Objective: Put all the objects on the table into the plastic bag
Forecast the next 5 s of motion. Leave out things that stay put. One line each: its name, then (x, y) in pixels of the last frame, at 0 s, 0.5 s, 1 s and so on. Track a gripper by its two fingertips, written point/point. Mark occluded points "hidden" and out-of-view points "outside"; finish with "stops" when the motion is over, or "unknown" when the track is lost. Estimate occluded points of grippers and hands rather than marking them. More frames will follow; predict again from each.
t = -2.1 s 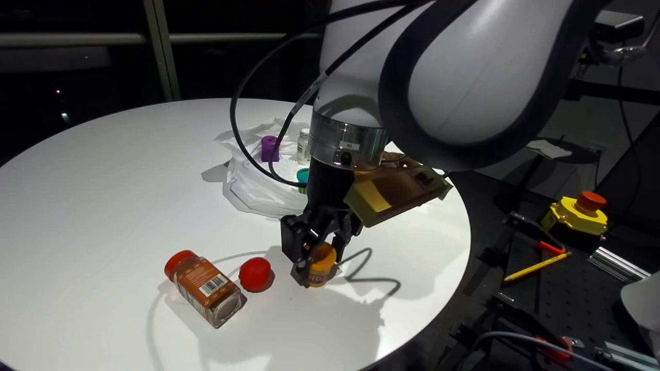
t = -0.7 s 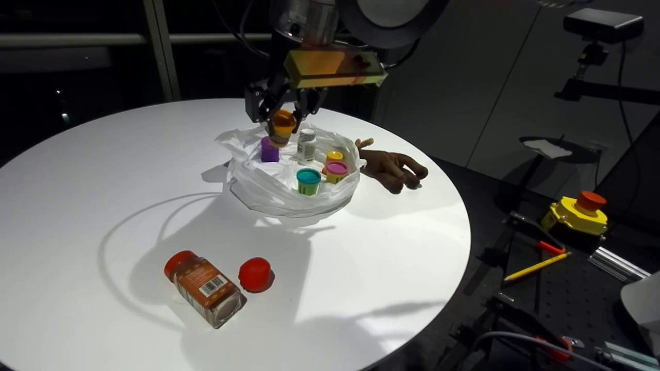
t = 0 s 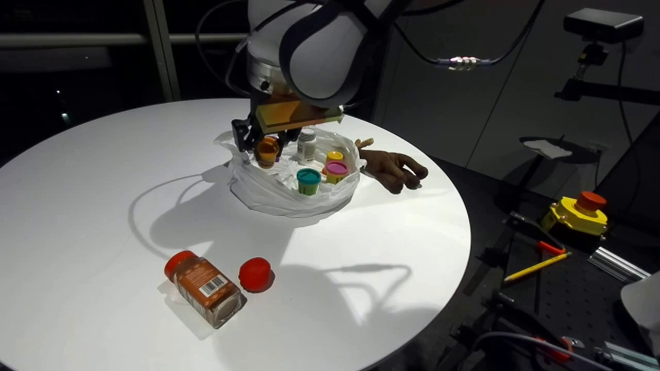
spice bottle with red cap: (205, 289) (205, 289) (205, 289) (205, 289) (205, 289) (205, 289) (204, 288) (195, 217) (243, 176) (294, 137) (301, 136)
gripper: (275, 155)/(257, 159) (273, 152)/(245, 158) (272, 134)/(231, 141) (265, 164)/(215, 188) (239, 219)/(179, 262) (235, 258)/(181, 305) (226, 280)/(197, 309) (215, 221)/(191, 238) (262, 128)/(245, 139) (310, 127)/(297, 137) (312, 137)/(298, 146)

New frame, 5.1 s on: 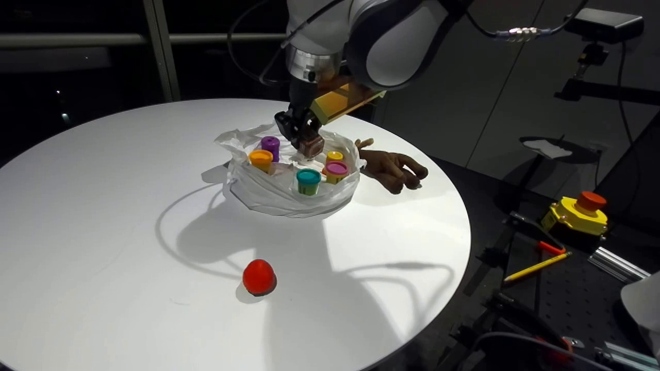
spice bottle with red cap: (300, 137) (287, 136) (284, 149) (282, 163) (282, 167) (283, 167) hidden hidden hidden hidden hidden
gripper: (310, 137)/(296, 145) (294, 142)/(281, 147) (282, 154)/(269, 161) (291, 151)/(268, 163) (296, 120)/(265, 130) (314, 169)/(271, 188) (278, 187)/(219, 203) (286, 221)/(237, 243) (295, 250)/(252, 281) (290, 270)/(249, 308) (284, 265)/(247, 304)

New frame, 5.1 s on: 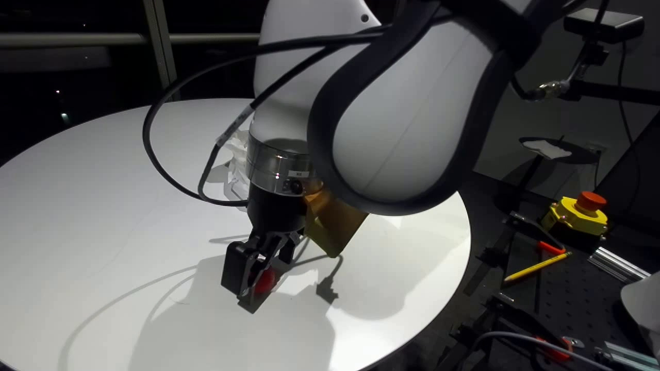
red toy strawberry: (261, 280) (254, 243) (246, 205) (272, 144) (298, 141) (311, 156) (315, 163) stops
gripper: (283, 262)/(246, 300) (273, 269)/(255, 289) (257, 221)/(238, 235) (275, 131)/(258, 139) (310, 147)/(295, 155) (318, 135)/(293, 148) (341, 107)/(312, 122) (388, 109)/(372, 128) (398, 134)/(391, 154) (386, 146)/(379, 165) (381, 153)/(375, 168)

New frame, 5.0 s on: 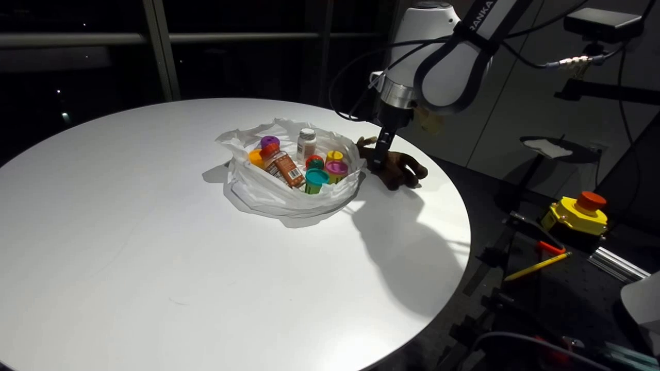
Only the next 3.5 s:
brown plush animal: (391, 166) (394, 149) (367, 128) (338, 106) (308, 120) (308, 147) (307, 151) (306, 153)
gripper: (381, 153)/(375, 168) (390, 147)/(388, 150) (386, 97)/(383, 100) (338, 97)/(334, 99) (306, 114)/(302, 117) (308, 139)/(301, 145) (313, 113)/(288, 129) (368, 63)/(335, 79)

